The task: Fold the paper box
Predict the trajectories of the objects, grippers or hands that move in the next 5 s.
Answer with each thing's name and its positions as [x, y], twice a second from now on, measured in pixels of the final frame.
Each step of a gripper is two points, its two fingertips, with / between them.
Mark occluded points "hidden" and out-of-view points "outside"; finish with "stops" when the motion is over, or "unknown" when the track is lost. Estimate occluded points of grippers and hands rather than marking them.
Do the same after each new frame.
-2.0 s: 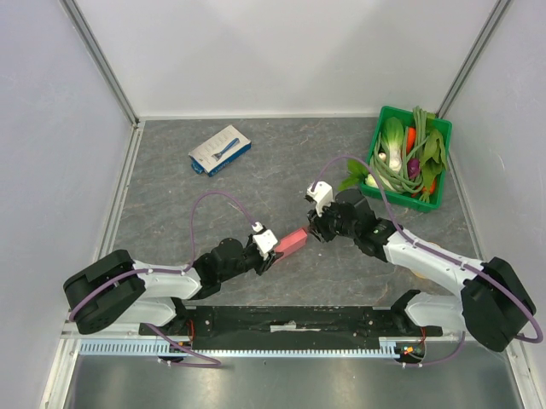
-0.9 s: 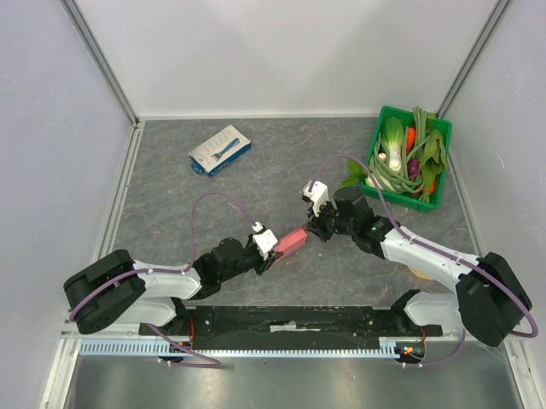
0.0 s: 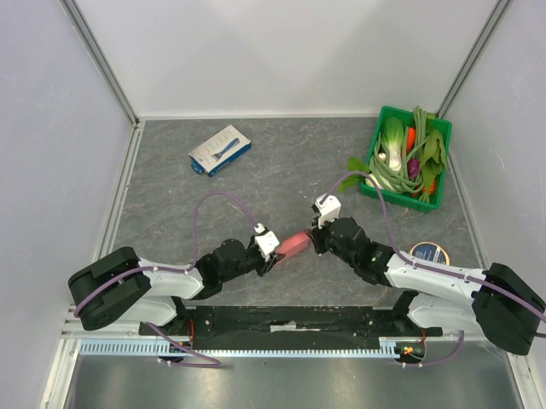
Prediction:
robot's left gripper: [280, 247]/[284, 253] [281, 248]/[285, 254] [283, 249]/[286, 255] [274, 235]/[287, 250] [261, 234]/[271, 238] [259, 249]/[267, 252] [265, 246]/[269, 249] [266, 244]/[266, 244] stops

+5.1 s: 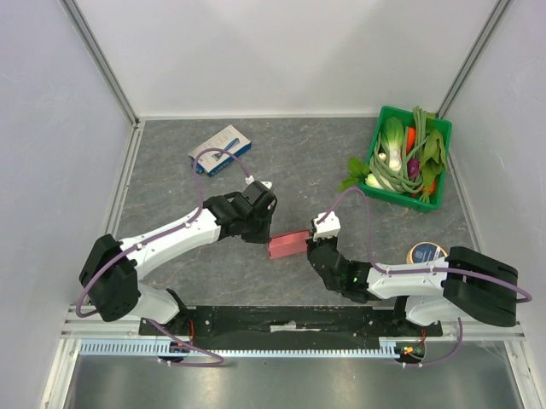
pink paper box: [289, 245] [288, 243] [288, 243] [288, 243] [291, 247] [290, 248] [287, 248] [285, 248] [280, 249] [276, 252] [276, 252]
robot's left gripper: [269, 241]/[269, 241] [268, 239]/[268, 239] [268, 237]/[268, 237] [269, 238]/[269, 238] [275, 252]/[275, 252] [271, 251]/[271, 251] [270, 250]/[270, 250] [265, 250]/[265, 250] [261, 245]/[267, 246] [254, 242]/[261, 243] [251, 254]/[258, 254]
robot's right gripper: [309, 232]/[309, 232] [308, 231]/[308, 231] [307, 231]/[307, 231] [308, 231]/[308, 231] [309, 231]/[309, 231] [307, 232]/[307, 232] [306, 232]/[306, 232] [303, 235]/[303, 235] [301, 236]/[301, 236] [295, 238]/[295, 238] [295, 239]/[295, 239]

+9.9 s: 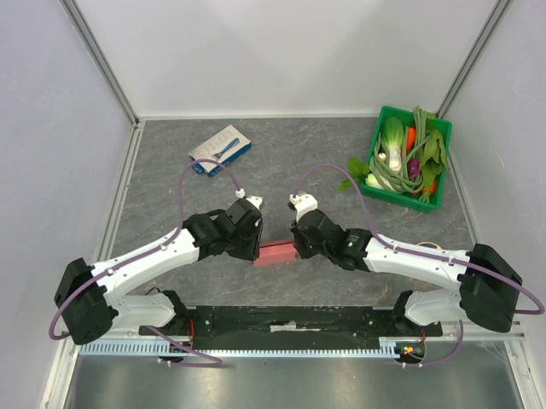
robot's left gripper: [250, 252]/[257, 254] [249, 250]/[253, 251] [250, 252]/[250, 252] [251, 252]/[251, 252] [255, 251]/[255, 251] [255, 251]/[255, 251] [252, 243]/[268, 248] [267, 231]/[281, 235] [275, 243]/[283, 246] [273, 246]/[281, 248] [269, 242]/[282, 245]
robot's right gripper: [295, 243]/[295, 243] [294, 243]/[294, 243] [293, 243]/[293, 243] [288, 247]/[295, 244] [285, 249]/[298, 225] [285, 245]/[297, 222] [288, 239]/[308, 225] [287, 247]/[296, 246] [282, 241]/[286, 241] [279, 238]/[281, 239] [290, 240]/[303, 237]

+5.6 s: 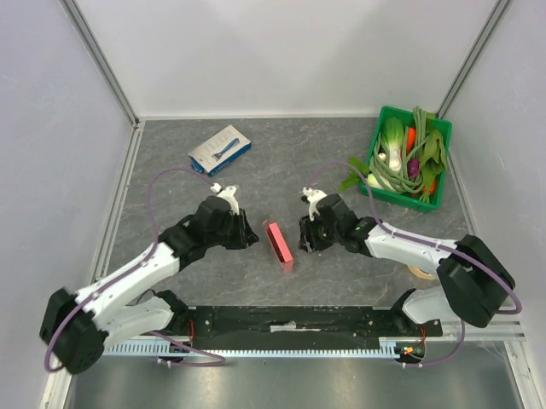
pink paper box: [279, 246] [277, 244] [275, 239] [275, 236] [278, 236] [274, 225] [271, 225] [270, 225] [270, 225] [271, 224] [274, 225]
robot's left gripper: [255, 239]/[257, 239] [275, 237]/[276, 237] [284, 233]/[287, 233] [280, 230]/[286, 231] [265, 220]/[277, 222] [246, 224]/[261, 226] [234, 219]/[243, 214] [239, 230]/[245, 222] [243, 223]/[247, 214] [247, 218]/[249, 215] [256, 209]/[256, 209]
robot's right gripper: [300, 246]/[309, 241] [285, 266]/[293, 261] [268, 257]/[280, 252] [270, 254]/[281, 249] [272, 253]/[282, 248] [271, 253]/[283, 247] [282, 222]/[297, 216] [268, 227]/[269, 226] stops

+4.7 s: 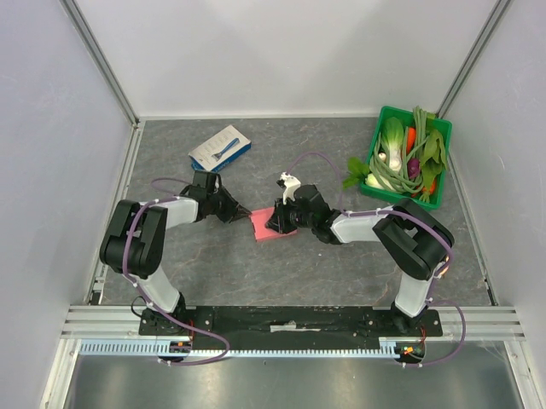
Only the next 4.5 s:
pink paper box: [273, 222] [276, 227] [278, 223] [281, 218] [284, 215] [286, 216] [288, 218] [291, 221] stops
robot's left gripper: [250, 213]/[250, 213] [262, 206]/[262, 206] [263, 219]/[263, 219] [263, 223]/[263, 223] [265, 222]/[265, 222] [268, 223]/[268, 223] [269, 225]/[269, 225] [272, 228]/[272, 228] stops
robot's right gripper: [267, 225]/[268, 225] [263, 229]/[265, 228] [274, 241]/[276, 240] [281, 230]/[295, 223] [295, 223]/[314, 214] [305, 183]/[328, 183] [288, 195]/[313, 203] [283, 199]/[308, 208] [284, 202]/[309, 209] [286, 207]/[310, 216]

